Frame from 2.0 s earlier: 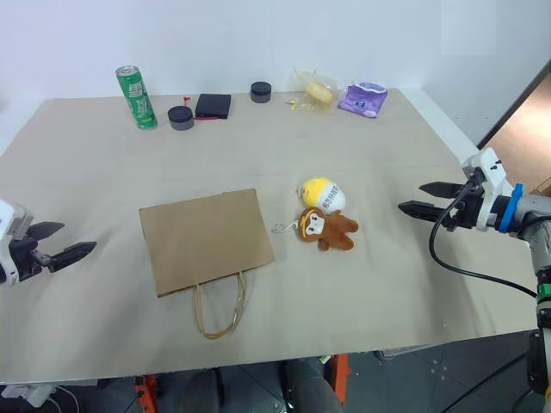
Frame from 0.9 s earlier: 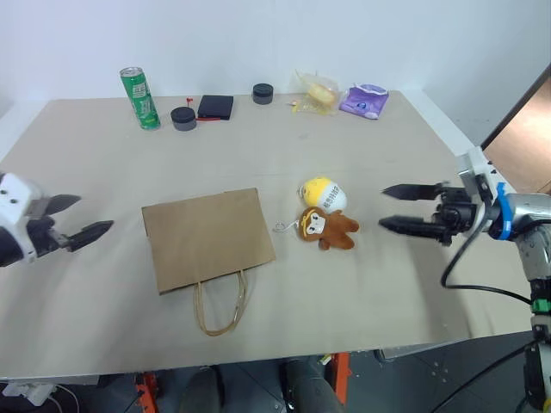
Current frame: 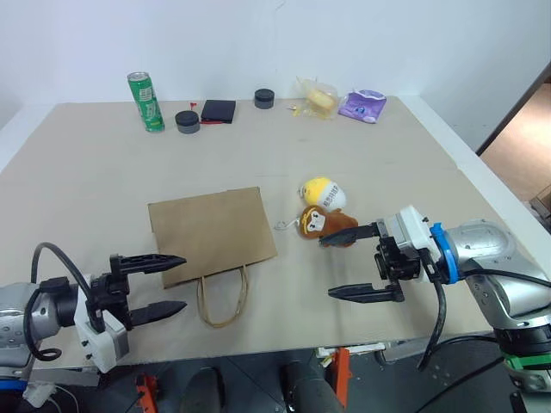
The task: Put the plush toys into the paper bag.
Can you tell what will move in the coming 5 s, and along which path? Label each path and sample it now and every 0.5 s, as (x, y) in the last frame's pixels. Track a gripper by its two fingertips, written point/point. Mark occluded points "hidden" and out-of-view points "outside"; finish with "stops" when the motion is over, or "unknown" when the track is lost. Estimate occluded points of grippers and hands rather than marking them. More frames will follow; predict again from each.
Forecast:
brown paper bag: (208, 240) (208, 240) (208, 240) (208, 240) (209, 236) (211, 231) (211, 229) (207, 220) (203, 214) (200, 209) (198, 206)
left gripper: (187, 261)/(187, 304) (207, 265)/(205, 305) (201, 265)/(200, 304) (210, 268)/(208, 306) (222, 263)/(222, 286) (234, 255)/(235, 259) (232, 232)/(234, 237) (184, 176)/(188, 180) (183, 167)/(187, 171) (191, 172)/(195, 176) (197, 174)/(201, 177)
right gripper: (319, 241)/(328, 293) (317, 240)/(325, 292) (318, 237)/(325, 287) (317, 237)/(324, 286) (312, 238)/(315, 279) (306, 239)/(305, 270) (231, 231)/(230, 237) (225, 237)/(223, 241) (255, 227)/(248, 237) (292, 214)/(279, 233) (320, 212)/(304, 237)

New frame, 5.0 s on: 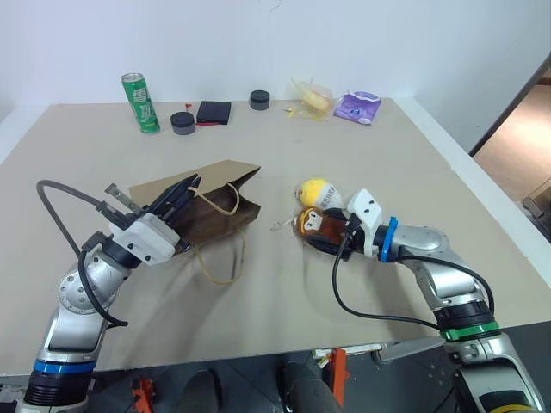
brown paper bag: (198, 206) (198, 206) (197, 205) (198, 207) (202, 202) (198, 198) (195, 194) (195, 194) (196, 195) stops
brown monkey plush: (325, 227) (318, 211) (232, 215) (207, 208) (208, 213) (202, 205) stops
yellow and white egg plush: (322, 194) (325, 194) (325, 194) (325, 194) hidden (325, 194) (318, 161) (260, 200) (235, 204) (218, 203) (201, 201)
left gripper: (197, 174)/(201, 177) (198, 173)/(201, 176) (199, 170)/(202, 174) (201, 165)/(205, 169) (189, 161)/(193, 164) (185, 157)/(189, 160) (179, 152)/(182, 156) stops
right gripper: (320, 212)/(304, 237) (313, 210)/(307, 219) (226, 219)/(221, 227) (204, 206)/(201, 215) (262, 182)/(247, 219) (331, 186)/(319, 205) (321, 163)/(313, 175) (263, 205)/(258, 214) (244, 195)/(237, 212) (235, 177)/(224, 204) (226, 159)/(211, 196)

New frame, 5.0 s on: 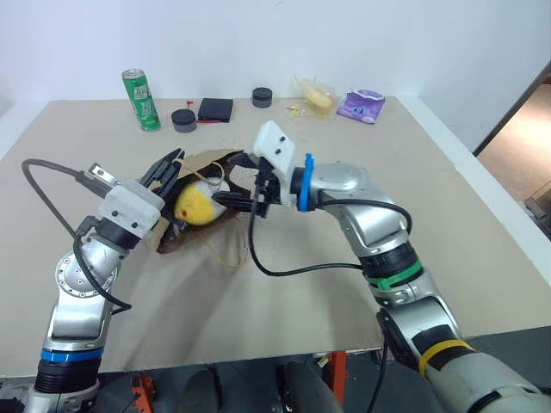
brown paper bag: (197, 199) (196, 199) (194, 200) (195, 194) (200, 202) (199, 202) (201, 201) (200, 200) (202, 200) (223, 208) (253, 254)
yellow and white egg plush: (201, 201) (207, 210) (206, 213) (198, 186) (202, 190) (201, 189) (205, 188) (201, 188) (203, 186) (223, 195) (260, 243)
left gripper: (181, 149)/(184, 152) (176, 144)/(180, 148) (174, 142)/(177, 145) (170, 138)/(174, 140) (173, 153)/(180, 155) (156, 159)/(191, 175) (149, 204)/(183, 219) (153, 199)/(193, 215) (162, 200)/(193, 208) (191, 209)/(197, 211) (213, 245)/(216, 248)
right gripper: (226, 159)/(211, 196) (248, 199)/(242, 238) (235, 233)/(241, 270) (235, 182)/(241, 193) (244, 161)/(241, 176) (260, 145)/(243, 193) (266, 189)/(265, 228) (271, 184)/(271, 227) (273, 181)/(271, 224) (301, 171)/(303, 216) (381, 151)/(397, 199)

